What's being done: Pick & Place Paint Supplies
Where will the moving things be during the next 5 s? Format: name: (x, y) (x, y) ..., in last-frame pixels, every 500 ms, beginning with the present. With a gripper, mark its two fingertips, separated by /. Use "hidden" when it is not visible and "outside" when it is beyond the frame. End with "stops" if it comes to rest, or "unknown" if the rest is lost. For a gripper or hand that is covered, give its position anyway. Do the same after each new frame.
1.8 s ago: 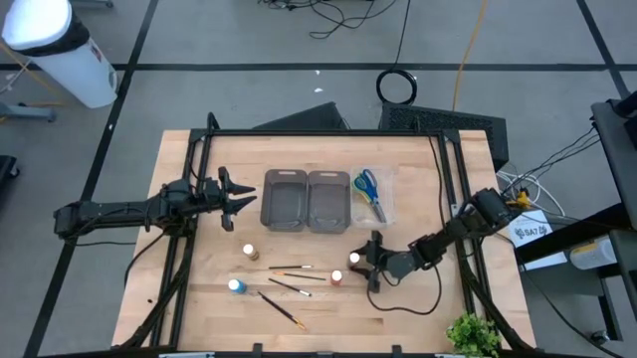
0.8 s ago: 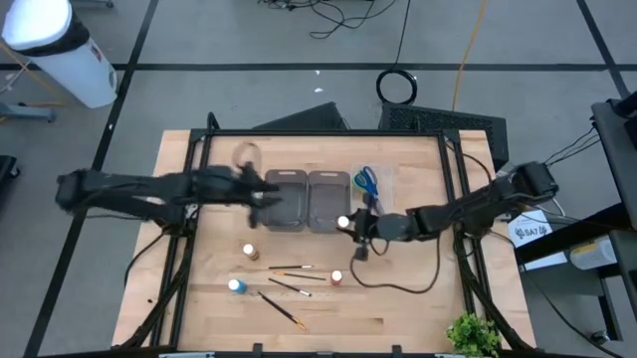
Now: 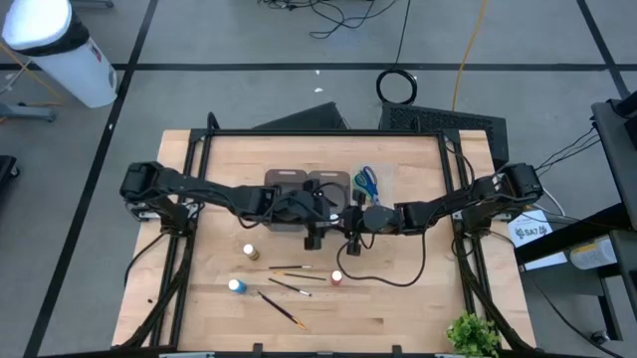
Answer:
dark red paint bottle: (333, 218) (314, 203) (295, 188) (277, 182) (277, 183) (277, 181) (282, 184) stops
robot's left gripper: (337, 205)/(338, 224) (337, 212)/(337, 221) (301, 183)/(304, 191) (273, 172)/(277, 178) (276, 176)/(280, 181) (273, 174)/(282, 185) (270, 168)/(281, 182) (262, 207)/(265, 224) (251, 233)/(250, 252) (251, 242)/(250, 260) (253, 246)/(253, 258)

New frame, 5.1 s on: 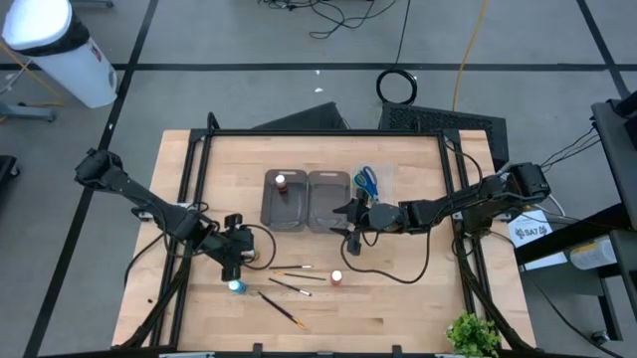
yellow paint bottle: (251, 253) (251, 253) (265, 232) (280, 211) (295, 191) (296, 188) (296, 184) (296, 182) (298, 181) hidden (299, 187)
robot's left gripper: (253, 247)/(253, 258) (254, 245)/(254, 254) (268, 233)/(268, 242) (282, 192)/(284, 201) (293, 184)/(295, 191) (295, 177)/(298, 184) (291, 176)/(294, 182) (293, 178)/(296, 184) (295, 179)/(299, 185) (296, 180)/(301, 188) (293, 173)/(299, 183)

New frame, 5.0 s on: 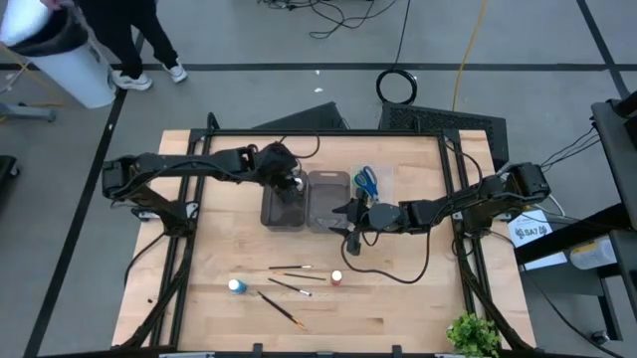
robot's left gripper: (293, 173)/(299, 183) (264, 220)/(266, 231) (241, 270)/(237, 283) (239, 280)/(237, 291) (234, 273)/(232, 293) (238, 273)/(235, 292) (248, 262)/(248, 280) (264, 261)/(262, 279) (270, 254)/(268, 273) (275, 252)/(274, 270) (308, 256)/(305, 274)
robot's right gripper: (328, 227)/(331, 212) (328, 228)/(332, 212) (328, 227)/(331, 212) (328, 227)/(331, 212) (328, 227)/(331, 212) (336, 253)/(333, 237) (357, 293)/(352, 277) (342, 284)/(340, 269) (334, 290)/(329, 272) (330, 287)/(326, 277) (328, 282)/(325, 274)

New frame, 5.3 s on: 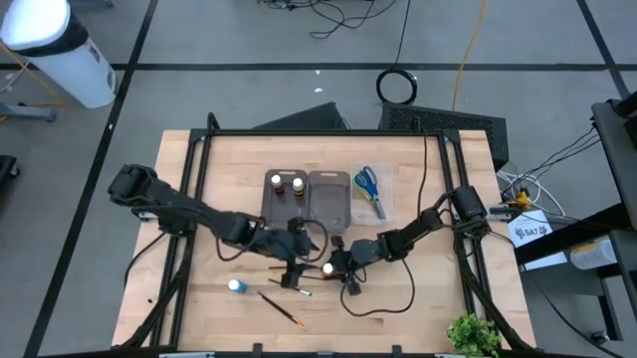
bright red paint bottle: (327, 271) (318, 263) (313, 259) (307, 257) (298, 248) (293, 228) (290, 213) (294, 217) stops
robot's left gripper: (319, 250)/(318, 267) (317, 252)/(315, 269) (315, 249)/(314, 266) (314, 253)/(314, 262) (290, 236)/(290, 246) (280, 208)/(283, 216) (289, 205)/(291, 212) (297, 212)/(300, 219) (296, 208)/(301, 222) (294, 199)/(300, 219) (268, 226)/(264, 248)
robot's right gripper: (322, 279)/(319, 271) (307, 266)/(306, 258) stops

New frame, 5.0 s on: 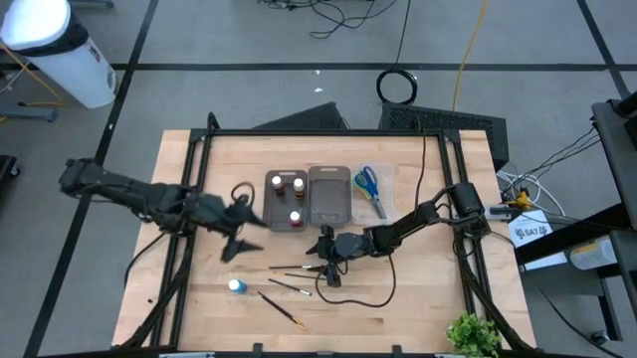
blue paint bottle: (237, 286) (237, 286) (237, 286) (237, 286) (241, 286) (256, 267) (270, 229) (270, 210) (270, 215) stops
robot's left gripper: (268, 226)/(264, 248) (244, 275)/(236, 295) (237, 278)/(232, 297) (238, 282)/(234, 295) (243, 282)/(240, 290) (256, 271)/(254, 280) (269, 224)/(269, 234) (269, 202)/(270, 211) (271, 208)/(271, 216) (270, 214)/(271, 222) (274, 210)/(275, 223)

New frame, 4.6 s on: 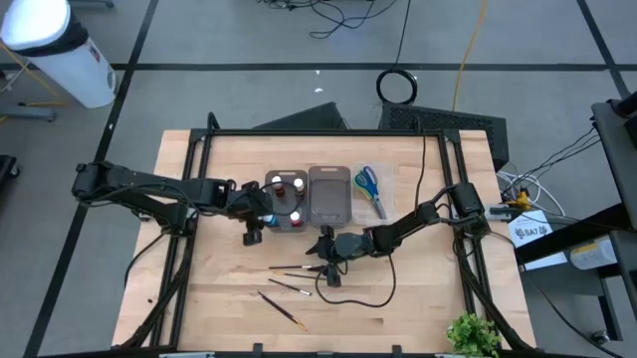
black paintbrush with white tip: (291, 267) (291, 267) (291, 267) (291, 267) (291, 267) (291, 267) (291, 261) (307, 231) (333, 193) (329, 193) (327, 203)
robot's left gripper: (270, 213)/(270, 223) (274, 209)/(275, 223) (287, 212)/(287, 224) (291, 207)/(292, 219) (301, 201)/(302, 216) (306, 198)/(306, 212) stops
robot's right gripper: (306, 269)/(304, 254) (306, 271)/(304, 256) (310, 273)/(308, 259) (311, 266)/(310, 258) (307, 268)/(307, 262) (311, 262)/(311, 262) (306, 258)/(306, 258) (323, 238)/(323, 238) (349, 203)/(349, 203) (342, 199)/(342, 199) (334, 208)/(339, 200)

